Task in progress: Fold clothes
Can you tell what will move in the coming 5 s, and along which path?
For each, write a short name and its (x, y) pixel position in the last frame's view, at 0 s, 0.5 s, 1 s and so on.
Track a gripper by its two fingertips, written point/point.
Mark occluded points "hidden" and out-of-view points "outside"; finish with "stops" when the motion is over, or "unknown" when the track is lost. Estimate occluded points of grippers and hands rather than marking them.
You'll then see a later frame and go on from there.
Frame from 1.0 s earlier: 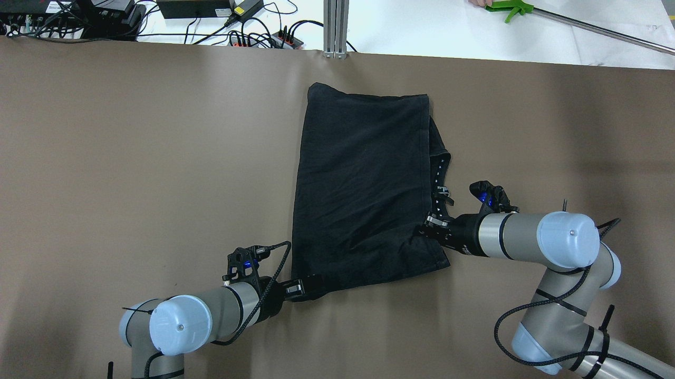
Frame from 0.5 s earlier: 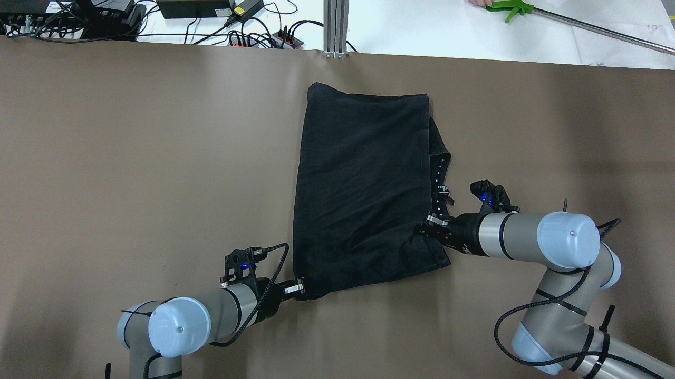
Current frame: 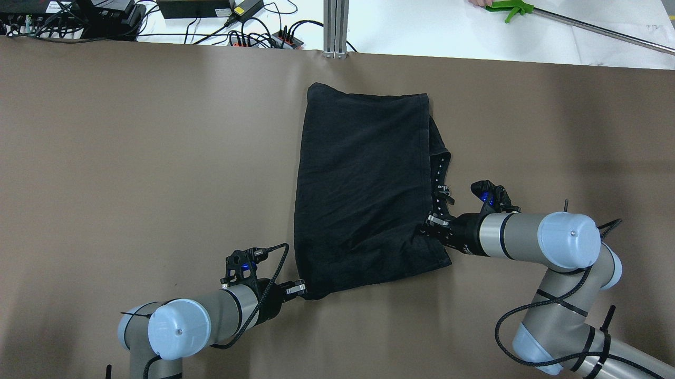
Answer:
black t-shirt: (368, 189) (367, 207) (373, 240) (377, 253) (378, 230) (381, 210) (383, 206) stops
robot's left gripper: (312, 282)/(312, 282) (307, 286)/(308, 286) (305, 300)/(305, 299) (308, 294)/(308, 294) (315, 220)/(315, 220) (324, 168)/(325, 167) (328, 144)/(329, 144) (328, 143)/(330, 143) (309, 130)/(330, 118) (282, 114)/(315, 96) (204, 107)/(238, 100)
robot's right gripper: (417, 231)/(418, 232) (422, 255)/(424, 256) (415, 326)/(416, 327) (415, 305)/(416, 306) (427, 241)/(428, 242) (435, 209)/(436, 210) (441, 195)/(443, 196) (442, 191)/(443, 192) (437, 178)/(462, 192) (414, 188)/(445, 206) (383, 213)/(419, 225)

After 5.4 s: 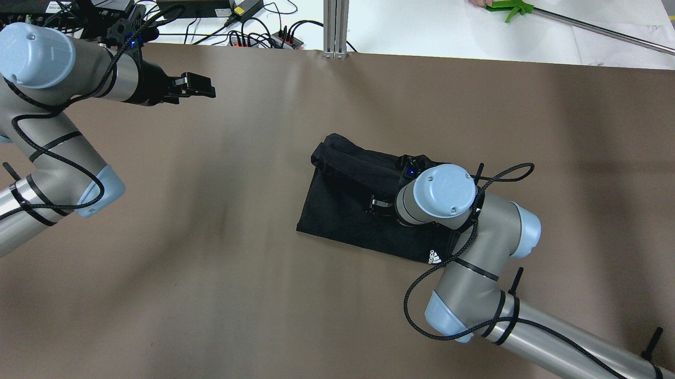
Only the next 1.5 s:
black t-shirt: (382, 203) (382, 202) (390, 183) (393, 176)
robot's right gripper: (373, 212)/(408, 220) (382, 199)/(415, 204) (410, 136)/(443, 139) (428, 108)/(462, 109)

